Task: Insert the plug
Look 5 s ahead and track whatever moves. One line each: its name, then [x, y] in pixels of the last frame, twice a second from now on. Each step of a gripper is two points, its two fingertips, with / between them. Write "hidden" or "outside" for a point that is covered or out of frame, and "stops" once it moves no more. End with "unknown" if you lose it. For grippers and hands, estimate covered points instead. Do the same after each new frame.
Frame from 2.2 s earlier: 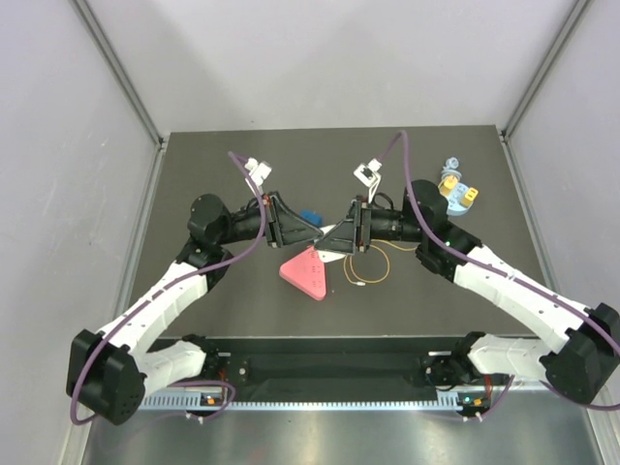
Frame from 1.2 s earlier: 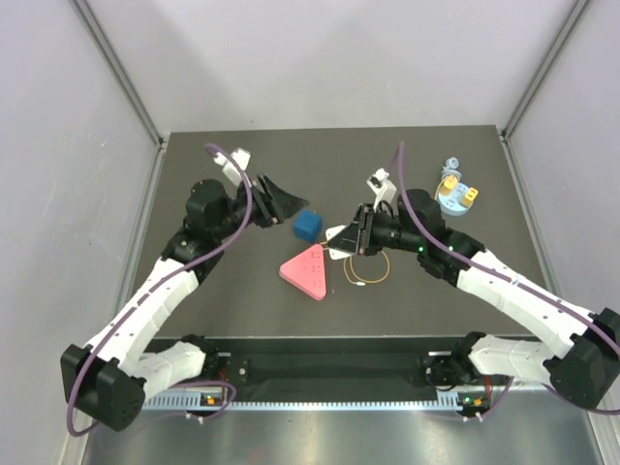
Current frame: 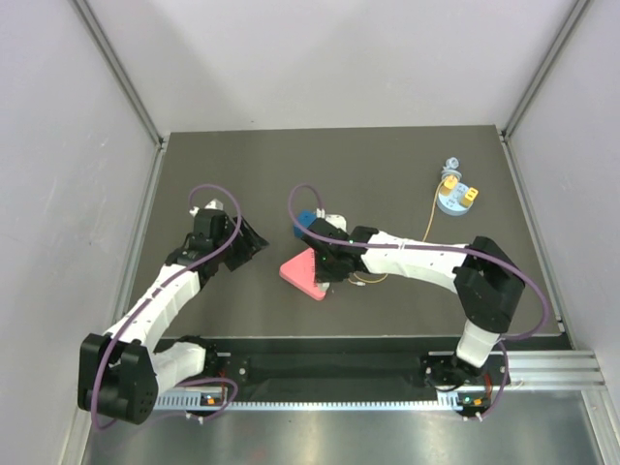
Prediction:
white plug adapter: [323, 280] [322, 279] [320, 278] [319, 277] [318, 276] [319, 276] [317, 275] [313, 273] [310, 271] [305, 269] [299, 268]
pink triangular power strip: [307, 271] [307, 271] [307, 271] [306, 271] [306, 271] [307, 270] [305, 269] [302, 267] [300, 265] [293, 263] [287, 263]
robot's left gripper: [251, 256]/[267, 244] [251, 257]/[267, 244] [260, 266]/[273, 255] [273, 274]/[281, 267] [284, 271]/[286, 269] [287, 270]/[287, 270] [287, 271]/[287, 271] [288, 272]/[288, 272] [289, 274]/[289, 274] [286, 274]/[286, 274] [259, 262]/[272, 254]
robot's right gripper: [319, 280]/[322, 280] [318, 281]/[322, 280] [317, 280]/[321, 280] [315, 279]/[319, 279] [313, 278]/[317, 277] [314, 277]/[318, 277] [312, 277]/[316, 276] [308, 275]/[312, 275] [305, 274]/[309, 274] [300, 272]/[304, 272] [294, 271]/[298, 271]

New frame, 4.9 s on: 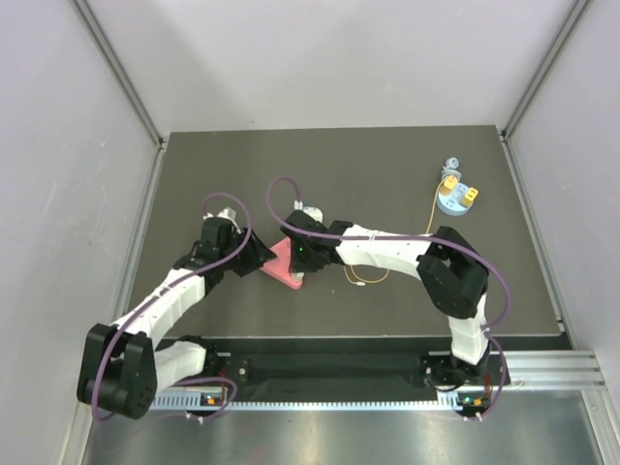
white plug adapter: [298, 268] [300, 269] [307, 269] [315, 271] [325, 268] [336, 260] [338, 259] [342, 258] [345, 257] [347, 254] [349, 250]
pink triangular power strip: [287, 263] [288, 263] [295, 263] [302, 264] [312, 262] [320, 257] [321, 257] [325, 256] [329, 255] [331, 251] [331, 247]
robot's left gripper: [263, 264]/[275, 256] [257, 271]/[269, 265] [271, 263]/[273, 262] [277, 267]/[277, 267] [269, 283]/[277, 277] [274, 265]/[286, 260] [290, 262]/[300, 257] [301, 258]/[307, 255] [305, 258]/[311, 254] stops
robot's right gripper: [294, 271]/[298, 271] [295, 271]/[299, 271] [301, 273]/[309, 272] [309, 276]/[317, 275] [321, 275]/[325, 274] [334, 266]/[338, 265] [334, 265]/[338, 264] [337, 264]/[341, 263] [341, 264]/[345, 263] [343, 263]/[347, 262] [345, 258]/[355, 256]

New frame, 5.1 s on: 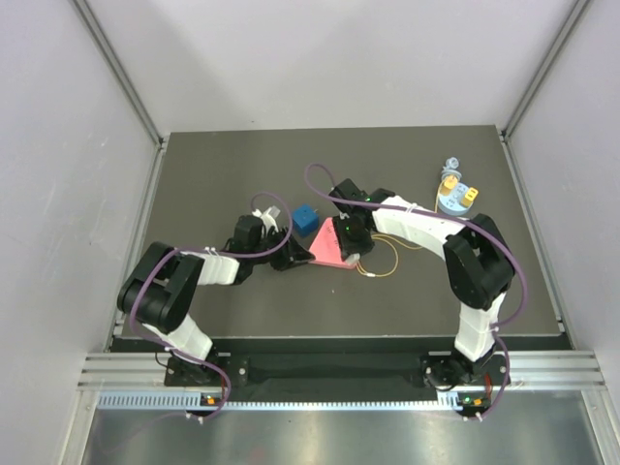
robot's left gripper: [307, 261]/[313, 258] [310, 263]/[314, 260] [310, 271]/[310, 271] [306, 269]/[312, 265] [300, 253]/[310, 249] [311, 243]/[316, 241] [302, 239]/[312, 234] [283, 211]/[301, 204] [288, 204]/[306, 209] [291, 205]/[309, 216] [295, 213]/[311, 226]
robot's right gripper: [345, 258]/[355, 256] [348, 256]/[357, 254] [345, 251]/[359, 247] [347, 244]/[360, 239] [345, 228]/[358, 222] [350, 241]/[359, 237] [353, 240]/[357, 238] [347, 236]/[362, 232] [351, 231]/[379, 224] [357, 232]/[386, 225] [358, 234]/[387, 227]

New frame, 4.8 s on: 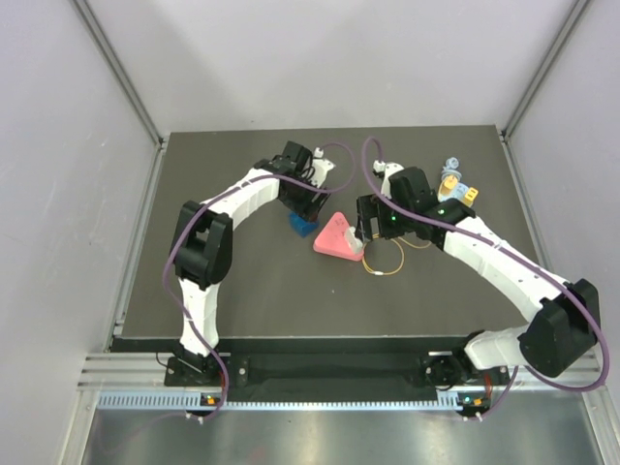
blue cube adapter: [303, 222] [306, 221] [311, 198] [319, 190] [326, 182] [326, 183] [326, 186] [326, 189] [328, 195] [334, 208] hidden
robot's left gripper: [297, 208]/[313, 221] [297, 213]/[313, 222] [301, 198]/[319, 192] [317, 189]/[328, 171] [319, 196]/[327, 174] [319, 195]/[327, 174] [319, 199]/[327, 178] [318, 201]/[327, 181] [313, 204]/[323, 181] [303, 202]/[313, 174] [276, 204]/[290, 190]
robot's right gripper: [358, 233]/[387, 226] [360, 235]/[389, 228] [356, 210]/[386, 195] [318, 206]/[342, 181] [322, 198]/[339, 177] [327, 195]/[341, 177] [327, 198]/[341, 181] [331, 201]/[342, 185] [331, 205]/[342, 190] [338, 220]/[349, 204] [362, 201]/[379, 188]

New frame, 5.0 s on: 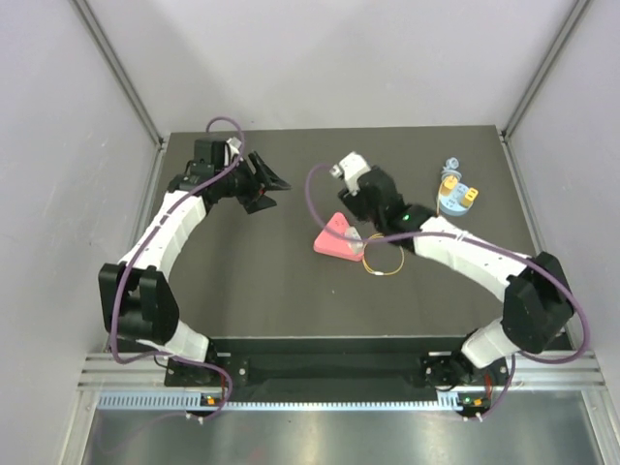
white plug adapter: [354, 240] [354, 240] [348, 243] [341, 248] [329, 254] [316, 258] [316, 258] [316, 258] [317, 260] stops
pink triangular power strip: [338, 240] [338, 240] [334, 242] [328, 244] [319, 249] [311, 251] [311, 251] [312, 251] [317, 253] stops
blue cube adapter: hidden [355, 204] [353, 217] [352, 235] [344, 253] [349, 263] [359, 221] [337, 211] [327, 218] [346, 225] [349, 227]
robot's left gripper: [276, 202]/[290, 187] [292, 241]/[296, 238] [303, 249]/[303, 249] [303, 260]/[303, 260] [287, 247]/[287, 247] [282, 242]/[282, 242] [308, 218]/[308, 218] [277, 225]/[277, 225] [291, 248]/[291, 248] [296, 223]/[296, 223] [271, 225]/[289, 216]
robot's right gripper: [359, 203]/[377, 189] [363, 218]/[378, 208] [345, 214]/[359, 204] [358, 238]/[375, 231] [341, 262]/[359, 258] [346, 274]/[365, 270] [366, 230]/[385, 223] [333, 221]/[347, 212] [324, 226]/[337, 216] [348, 239]/[362, 229] [355, 239]/[370, 228]

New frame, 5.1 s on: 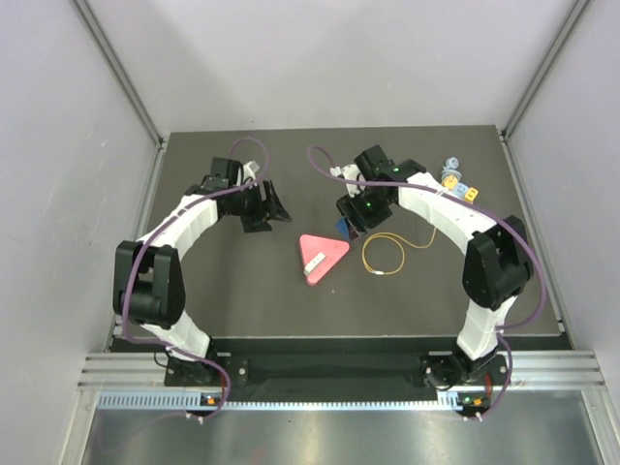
blue cube adapter: [348, 227] [347, 231] [339, 239] [339, 242] [338, 243] [338, 244] [338, 245] [337, 246] [337, 246] [337, 247] [337, 240]
robot's left gripper: [271, 228]/[290, 219] [268, 241]/[287, 232] stops
robot's right gripper: [353, 239]/[367, 228] [352, 242]/[367, 232] [344, 250]/[358, 239] [343, 253]/[358, 242] [341, 254]/[356, 244] [342, 255]/[357, 244] [342, 257]/[357, 246] [342, 257]/[357, 246] [341, 258]/[356, 246] [341, 261]/[356, 248] [338, 252]/[353, 240]

